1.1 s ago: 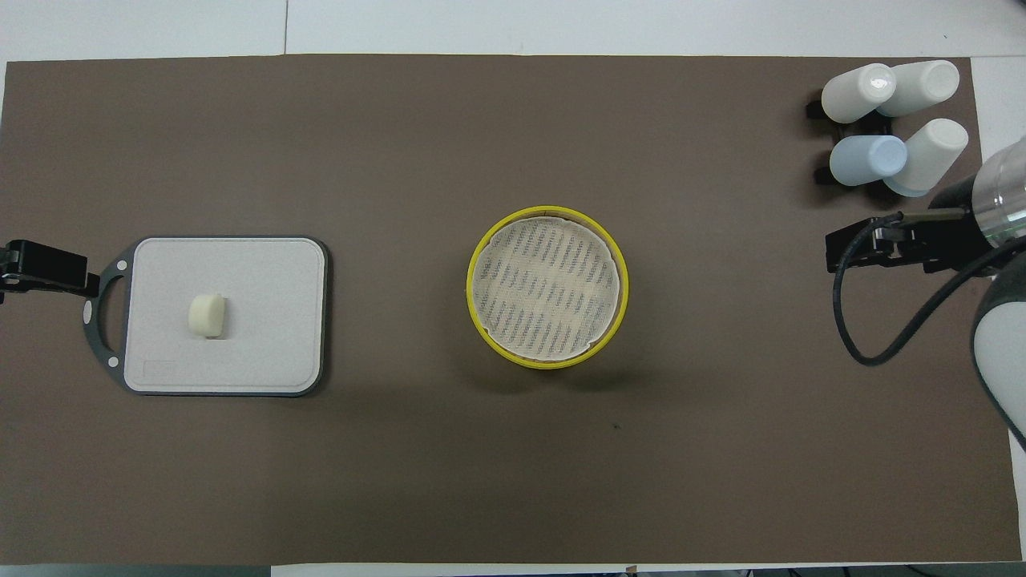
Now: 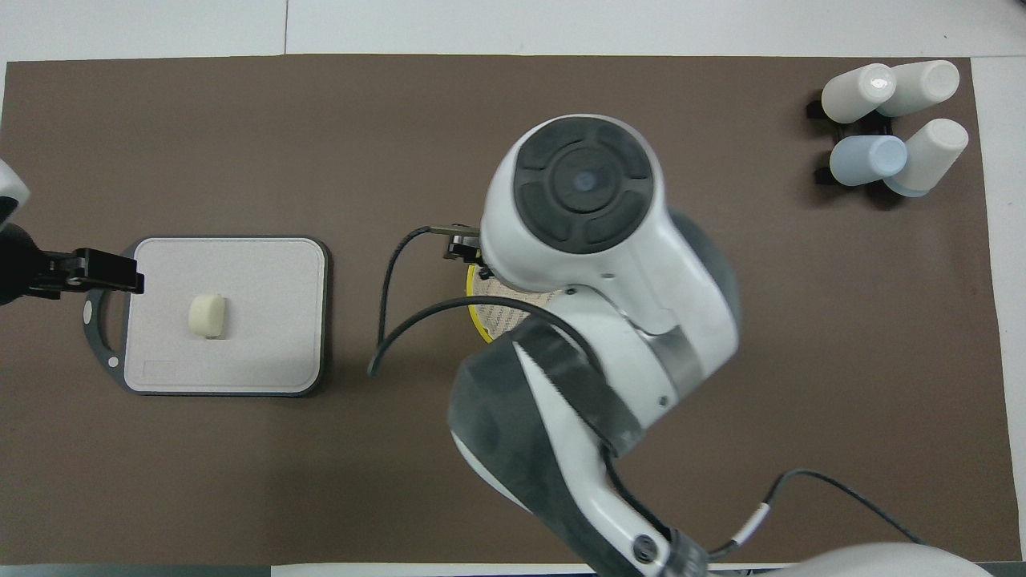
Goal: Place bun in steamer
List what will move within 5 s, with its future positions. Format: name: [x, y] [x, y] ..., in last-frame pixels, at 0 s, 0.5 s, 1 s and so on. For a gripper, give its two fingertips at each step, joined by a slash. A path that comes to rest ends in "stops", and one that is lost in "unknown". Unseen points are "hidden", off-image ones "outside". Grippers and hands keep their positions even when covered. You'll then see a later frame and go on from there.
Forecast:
small white bun: [207, 316] [207, 316] [207, 316] [210, 307] [231, 252] hidden hidden [524, 303] [524, 303] hidden hidden
yellow-rimmed woven steamer lid: [547, 287] [547, 287] [547, 287] [590, 284] [801, 258] [876, 233] [865, 228] [842, 226] [634, 255] [580, 272] [550, 285]
robot's left gripper: [135, 283]/[55, 290] [223, 318]/[165, 312] [237, 321]/[187, 315] [211, 313]/[190, 310] [253, 243]/[225, 249] [517, 284]/[493, 291] [537, 298]/[512, 306] [512, 282]/[453, 304] [206, 284]/[125, 300] [98, 300]/[15, 308] [106, 288]/[21, 291]
robot's right gripper: [555, 269]/[479, 256] [502, 287]/[439, 280] [488, 304]/[454, 302] [490, 294]/[484, 294] [681, 264]/[673, 265] [815, 248]/[808, 250] [798, 261]/[791, 263] [775, 249]/[768, 252] [498, 286]/[491, 286] [483, 279]/[477, 279] [470, 287]/[464, 287]

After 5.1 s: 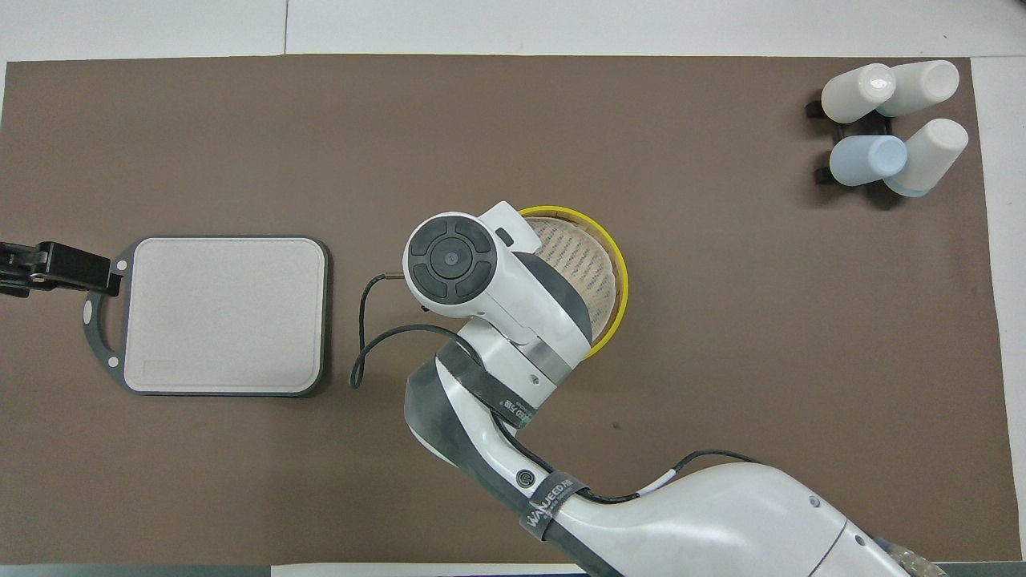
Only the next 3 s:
robot's right gripper: [470, 287]/[464, 287] [476, 287]/[453, 285] [590, 237]/[518, 226] [816, 264]/[722, 259] [877, 268]/[789, 265] [886, 259]/[797, 256] [890, 261]/[800, 259]

